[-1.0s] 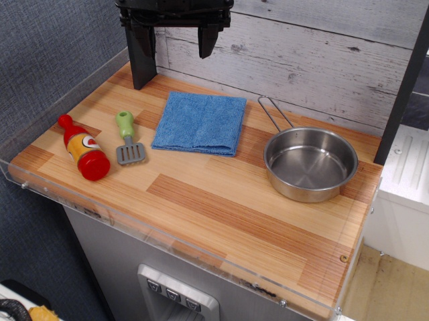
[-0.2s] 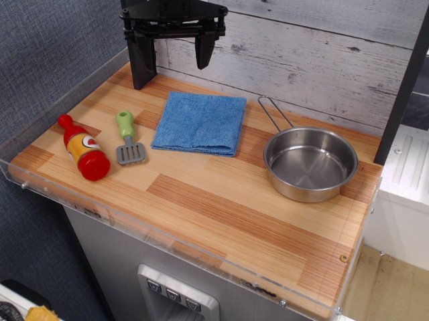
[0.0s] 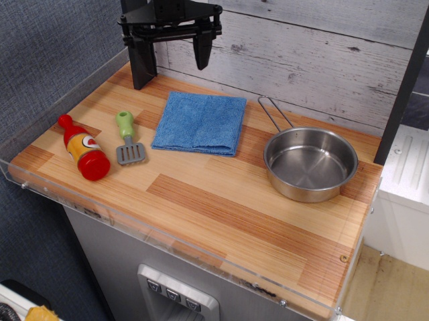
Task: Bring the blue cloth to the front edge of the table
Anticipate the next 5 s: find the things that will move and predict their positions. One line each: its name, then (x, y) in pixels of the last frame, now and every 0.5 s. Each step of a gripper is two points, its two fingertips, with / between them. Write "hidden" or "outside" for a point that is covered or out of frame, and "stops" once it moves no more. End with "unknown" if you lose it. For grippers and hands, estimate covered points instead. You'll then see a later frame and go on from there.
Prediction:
blue cloth: (200, 124) (200, 124) (200, 124) (201, 120) (202, 130) (220, 160) (246, 188) (258, 207) (254, 213) stops
steel pan with wire handle: (310, 161) (310, 161) (310, 161) (310, 161) (310, 161) (314, 162) (336, 169) (339, 163) stops
black robot gripper: (147, 72)/(202, 70) (164, 106)/(209, 98) (172, 131)/(216, 124) (175, 129)/(218, 124) (176, 140)/(220, 136) (192, 169)/(239, 167) (220, 196)/(270, 200) (229, 209)/(282, 216) (222, 199)/(279, 205) (209, 153)/(269, 156) (196, 107)/(260, 107)

